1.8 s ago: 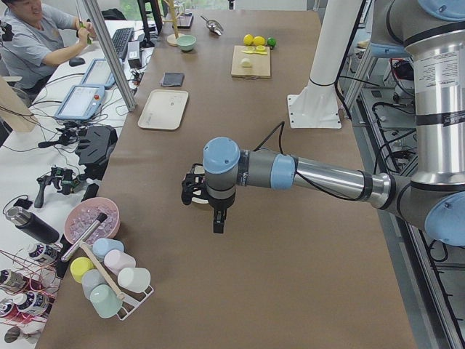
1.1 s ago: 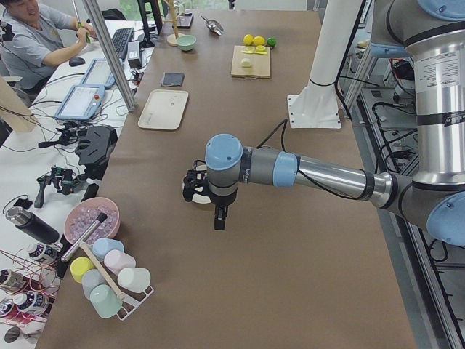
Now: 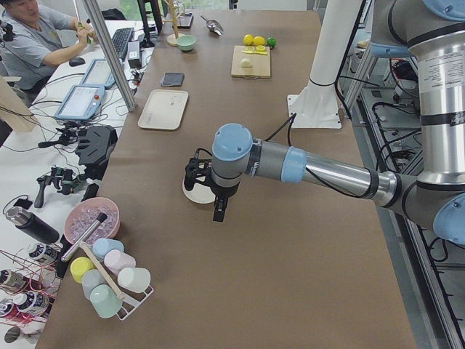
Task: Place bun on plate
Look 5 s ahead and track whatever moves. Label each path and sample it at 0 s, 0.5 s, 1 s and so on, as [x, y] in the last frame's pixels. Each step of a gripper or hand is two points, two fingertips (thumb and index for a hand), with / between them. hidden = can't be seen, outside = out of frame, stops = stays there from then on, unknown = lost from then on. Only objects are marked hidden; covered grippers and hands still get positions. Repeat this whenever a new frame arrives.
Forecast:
round cream plate: [203, 185] [203, 185] [203, 185] [203, 185] [203, 185] [203, 185] [203, 184] [204, 181] [205, 179] [212, 149] [220, 114]
hand on the left: [81, 28]/[87, 31] [82, 29]/[88, 31] [82, 30]/[89, 32] [84, 30]/[91, 32] [86, 30]/[94, 33] [88, 31]/[95, 35] [90, 33]/[96, 36] stops
robot's left gripper: [217, 217]/[222, 192] [221, 209]/[226, 184] [223, 198]/[227, 173] [211, 204]/[217, 181] [192, 211]/[199, 190] [193, 208]/[200, 190] [195, 210]/[202, 192] [200, 207]/[206, 193] [203, 199]/[204, 196] [203, 168]/[203, 166] [221, 129]/[221, 128]
robot's right gripper: [235, 9]/[232, 4] [236, 10]/[233, 4] [237, 9]/[234, 4] [236, 10]/[234, 6] [235, 12]/[232, 8] [235, 16]/[232, 12] [236, 19]/[233, 15] [236, 20]/[232, 16] [235, 20]/[232, 16] [232, 22]/[229, 18] [226, 35]/[224, 30]

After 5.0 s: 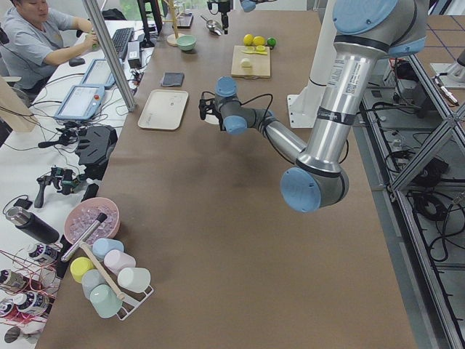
round cream plate: [221, 112] [225, 109] [228, 107] stops
small pale bun: [246, 63] [246, 63] [246, 63] [246, 63] [246, 63] [246, 63] [242, 70] [236, 83] hidden hidden hidden
robot's left gripper: [222, 127]/[222, 126] [235, 116]/[234, 116] [233, 118]/[233, 117] [233, 121]/[232, 113] [233, 124]/[231, 110] [232, 124]/[231, 110] [224, 127]/[223, 113] [211, 148]/[211, 132] [210, 155]/[210, 138] stops
robot's right gripper: [225, 36]/[224, 32] [231, 54]/[228, 49] [238, 61]/[236, 55] [243, 62]/[241, 56] [245, 65]/[243, 59] [245, 65]/[244, 63] [239, 69]/[239, 68] [233, 85]/[233, 84] [232, 100]/[231, 99] [230, 106]/[229, 103] [230, 106]/[228, 99]

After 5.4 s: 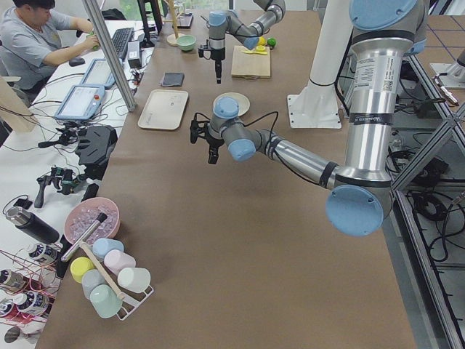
hand on the left: [92, 36]/[99, 40] [92, 36]/[98, 40] [90, 36]/[97, 39] [79, 31]/[86, 32] [67, 25]/[73, 24] [62, 22]/[70, 22] [59, 18]/[67, 20] [60, 18]/[69, 20] [68, 19]/[77, 22] [75, 20]/[83, 23] [81, 21]/[89, 24]
robot's left gripper: [210, 163]/[210, 145] [200, 202]/[207, 181] [217, 232]/[224, 208] [216, 240]/[222, 216] [210, 228]/[214, 205] [212, 230]/[218, 207] [213, 227]/[220, 205] [213, 226]/[221, 204] [213, 224]/[221, 201] [218, 228]/[225, 205] [218, 231]/[225, 208]
robot's right gripper: [218, 84]/[218, 77] [208, 42]/[206, 36] [222, 16]/[217, 11] [234, 9]/[230, 3] [238, 6]/[235, 1] [239, 6]/[236, 1] [241, 6]/[237, 0] stops

